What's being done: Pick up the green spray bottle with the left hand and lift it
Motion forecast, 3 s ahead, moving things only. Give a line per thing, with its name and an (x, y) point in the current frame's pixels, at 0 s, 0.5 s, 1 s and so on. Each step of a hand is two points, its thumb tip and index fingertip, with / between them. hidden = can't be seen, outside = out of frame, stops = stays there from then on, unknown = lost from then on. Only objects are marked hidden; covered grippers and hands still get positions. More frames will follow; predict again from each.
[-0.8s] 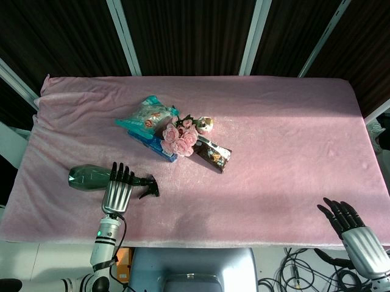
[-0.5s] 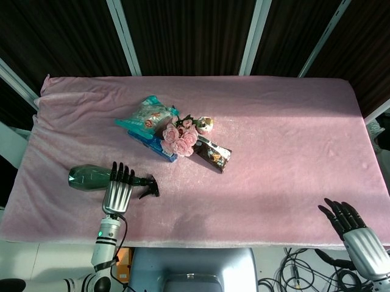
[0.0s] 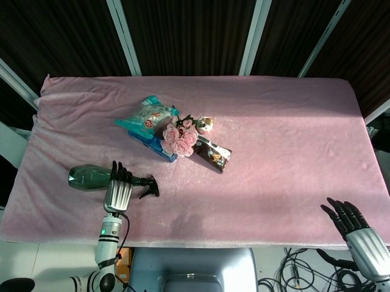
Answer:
green spray bottle: (109, 180) (114, 174) (118, 169) (117, 170) (114, 173) (115, 174) (111, 173)
left robot hand: (128, 186)/(131, 173) (126, 182)/(131, 166) (122, 178)/(120, 158) (116, 177)/(102, 153) (113, 179)/(101, 154) (114, 180)/(103, 155) (110, 181)/(105, 155)

